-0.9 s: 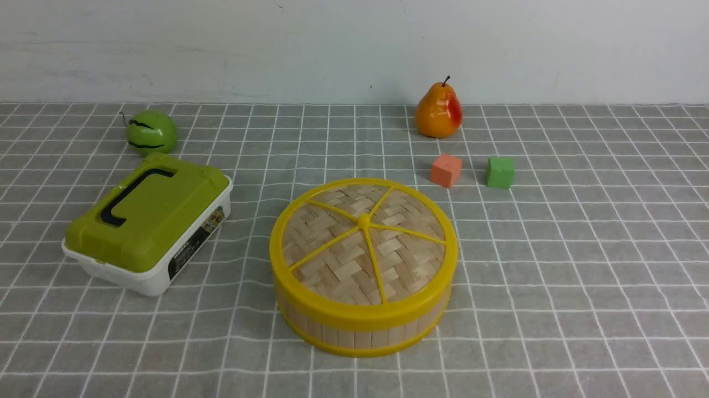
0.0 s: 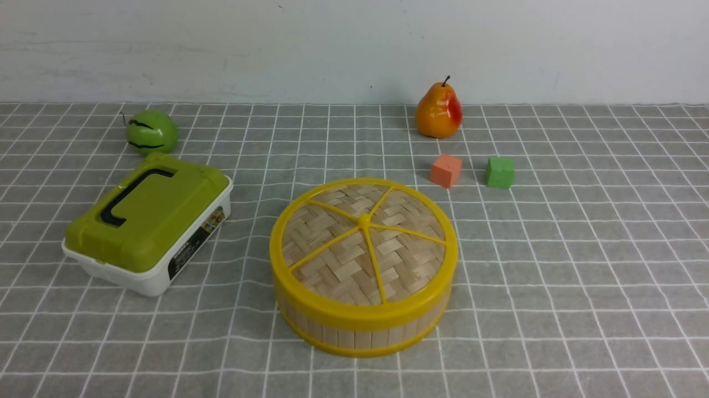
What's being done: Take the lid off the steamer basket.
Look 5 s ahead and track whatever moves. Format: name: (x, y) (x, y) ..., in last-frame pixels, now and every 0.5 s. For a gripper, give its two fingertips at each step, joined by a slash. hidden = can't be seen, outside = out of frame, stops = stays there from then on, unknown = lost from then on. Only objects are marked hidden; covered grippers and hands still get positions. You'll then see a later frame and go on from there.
yellow-rimmed woven steamer lid: (363, 250) (363, 250) (363, 250) (363, 250) (363, 250) (363, 250) (363, 250) (364, 250) (396, 248) (475, 245) (554, 241)
robot's right gripper: outside outside outside outside outside outside (565, 219)/(567, 218) (380, 195)/(397, 185) (345, 226)/(378, 210) (361, 210)/(368, 206) (540, 110)/(548, 105)

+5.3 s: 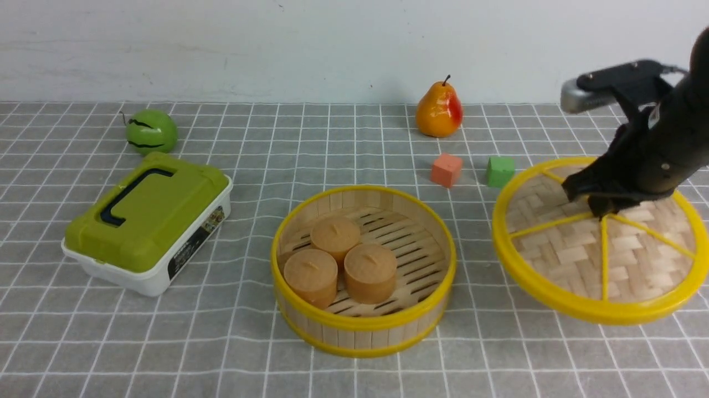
yellow-rimmed woven steamer lid: (602, 239) (561, 271) stops
robot's right gripper: (596, 202)/(605, 199) (552, 244)/(570, 241) (639, 145)/(695, 134) outside outside outside outside outside stops

